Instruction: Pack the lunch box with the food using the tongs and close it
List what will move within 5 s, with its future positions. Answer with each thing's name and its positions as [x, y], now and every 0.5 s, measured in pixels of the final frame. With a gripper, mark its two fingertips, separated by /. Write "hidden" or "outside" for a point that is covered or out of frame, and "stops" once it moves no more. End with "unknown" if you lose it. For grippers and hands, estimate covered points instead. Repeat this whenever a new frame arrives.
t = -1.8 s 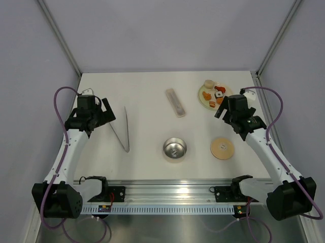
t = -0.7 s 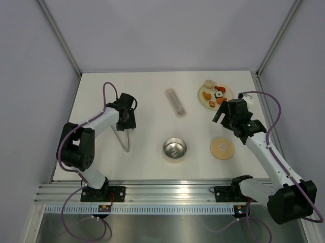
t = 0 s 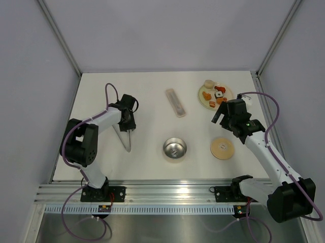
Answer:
metal tongs: [122, 130] [123, 126] [162, 112] [187, 112] [196, 125] [199, 130] [203, 134] [204, 135] [204, 135] [203, 134] [202, 133]
left gripper: [133, 131]/[128, 131] [132, 126]/[128, 126] [171, 114]/[167, 114] [195, 116]/[192, 116] [204, 127]/[200, 127] [206, 131]/[202, 131] [205, 126]/[198, 125] [177, 113]/[168, 113] [162, 109]/[153, 110] stops
right gripper: [212, 121]/[225, 128] [214, 123]/[226, 129] [222, 119]/[234, 127] [227, 121]/[240, 130] [229, 126]/[241, 135] [228, 127]/[240, 135] [226, 127]/[238, 135] [208, 133]/[221, 139] [196, 137]/[211, 140] [191, 135]/[208, 138] [190, 133]/[207, 137]

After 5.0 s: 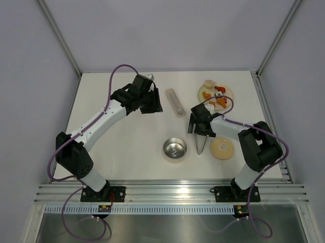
metal tongs: [202, 133] [201, 133] [200, 133] [200, 132] [203, 122] [208, 117] [214, 116] [215, 116] [217, 117] [221, 113] [221, 113]
round steel lunch box: [175, 149] [175, 149] [175, 149] [175, 149] [175, 149] [175, 149] [175, 149] [175, 149] [180, 150] [191, 148] [191, 148]
left gripper: [162, 111]/[153, 112] [162, 112]/[153, 113] [162, 114]/[153, 115] [159, 112]/[150, 114] [156, 115]/[147, 116] [158, 135]/[150, 135] [166, 146]/[157, 145] [172, 147]/[157, 148] [182, 146]/[167, 148] [192, 139]/[179, 141] [178, 162]/[168, 158]
right gripper: [189, 133]/[207, 137] [188, 134]/[205, 139] [190, 135]/[203, 140] [195, 135]/[204, 138] [198, 124]/[208, 125] [203, 121]/[214, 122] [209, 118]/[220, 120] [210, 118]/[221, 119] [212, 119]/[222, 120] [215, 120]/[226, 122] [216, 119]/[227, 122]

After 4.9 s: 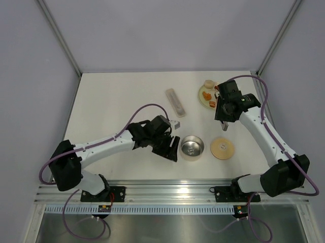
metal tongs: [221, 113] [224, 114] [226, 114] [223, 113] [217, 107] [215, 102] [213, 100] [211, 100] [211, 102] [215, 104] [220, 116]
round steel lunch box: [191, 148] hidden [197, 134] stops
orange fried chicken wing: [207, 96] [207, 96] [207, 96] [207, 96] [207, 96] [207, 96] [207, 96] hidden hidden [211, 97] [212, 109]
left gripper: [176, 161]/[166, 157] [192, 168]/[184, 164] [198, 159]/[189, 155] [190, 145]/[180, 143] [172, 138]/[162, 137] [162, 135]/[152, 135] [161, 136]/[151, 136] [160, 136]/[150, 136] [159, 137]/[150, 137] [159, 136]/[149, 136] [158, 130]/[149, 130]
right gripper: [215, 119]/[226, 121] [218, 119]/[229, 122] [220, 120]/[231, 123] [217, 118]/[228, 120] [212, 109]/[222, 112] [209, 102]/[219, 104] [207, 99]/[218, 101] [206, 99]/[216, 101] [206, 100]/[215, 101] [211, 103]/[220, 104] [216, 117]/[225, 119]

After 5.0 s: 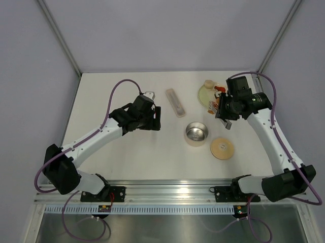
metal tongs: [220, 116] [214, 126] [207, 135] [208, 130] [211, 123] [213, 117] [216, 110] [218, 105] [216, 106] [215, 107] [215, 110]
orange fried chicken wing: [212, 109] [204, 121] [196, 133] [195, 135] stops
right gripper: [216, 117]/[225, 119] [209, 126]/[218, 128] [203, 135]/[211, 136] [204, 130]/[213, 130] [206, 123]/[215, 124] [208, 116]/[218, 118] [210, 109]/[220, 111] [212, 104]/[222, 106] [210, 106]/[221, 108] [209, 107]/[220, 109] [209, 109]/[220, 111]

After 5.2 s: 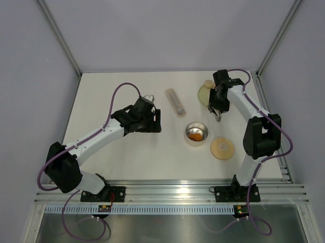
metal tongs: [215, 111] [216, 109] [216, 103] [215, 102] [214, 100] [209, 100] stops
right gripper: [209, 110]/[220, 112] [211, 108]/[220, 109] [210, 105]/[219, 106] [209, 103]/[219, 105] [208, 100]/[218, 102] [204, 100]/[214, 101] stops

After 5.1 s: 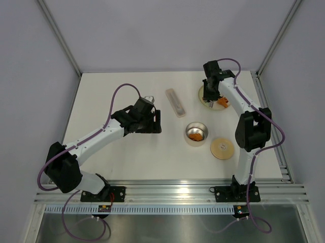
metal tongs: [208, 101] [209, 101] [210, 101] [211, 101] [213, 100] [212, 102] [212, 104] [214, 103] [216, 102] [216, 105] [213, 111]
left gripper: [159, 133]/[150, 133] [160, 133]/[150, 133] [160, 133]/[151, 133] [160, 133]/[151, 133] [159, 134]/[150, 134] [159, 134]/[150, 134] [159, 134]/[150, 134] [159, 134]/[150, 134] [167, 139]/[158, 138] [176, 140]/[165, 138] [174, 131]/[162, 130]
right gripper: [203, 100]/[212, 101] [204, 100]/[213, 101] [204, 101]/[215, 101] [205, 102]/[216, 101] [206, 101]/[218, 101] [206, 103]/[217, 102] [207, 104]/[216, 103] [209, 102]/[217, 102] [211, 100]/[219, 100] [211, 104]/[219, 104] [209, 112]/[218, 113]

